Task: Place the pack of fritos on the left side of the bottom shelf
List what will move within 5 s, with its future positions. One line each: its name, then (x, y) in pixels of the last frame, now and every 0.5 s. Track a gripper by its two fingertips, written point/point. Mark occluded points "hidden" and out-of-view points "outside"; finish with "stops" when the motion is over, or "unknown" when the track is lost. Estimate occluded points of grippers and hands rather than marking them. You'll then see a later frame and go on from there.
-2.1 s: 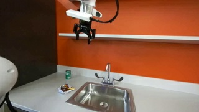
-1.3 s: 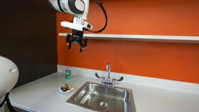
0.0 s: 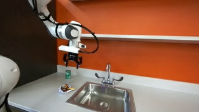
pack of Fritos: (66, 89) (66, 89) (66, 89) (66, 89) (66, 89) (66, 89) (67, 89) (68, 88) (70, 86) (71, 79) (69, 73)
gripper: (77, 69)/(67, 67) (74, 76)/(64, 74) (71, 83)/(61, 81) (70, 87)/(60, 85) (70, 88)/(60, 87) (71, 89)/(61, 87) (70, 90)/(65, 89) (69, 88)/(68, 87) (70, 85)/(70, 85) (72, 79)/(71, 79) (69, 75)/(69, 75)

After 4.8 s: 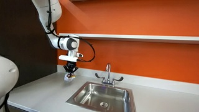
pack of Fritos: (70, 77) (68, 66) (67, 53) (67, 37) (70, 26) (76, 23) (82, 26) (85, 29) (87, 31) stops
gripper: (70, 77)/(70, 77) (69, 69)/(68, 69) (68, 54)/(67, 54) (68, 36)/(67, 36) (71, 25)/(70, 25) (77, 22)/(77, 22) (83, 25)/(83, 25) (86, 30)/(86, 30) (87, 31)/(87, 31) (90, 31)/(86, 31) (92, 28)/(84, 29)

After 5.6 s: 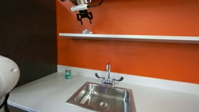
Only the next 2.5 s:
gripper: (91, 23)/(83, 25) (87, 21)/(78, 22) (80, 25)/(70, 26) (75, 38)/(65, 38) (72, 52)/(61, 51) (71, 56)/(60, 54)

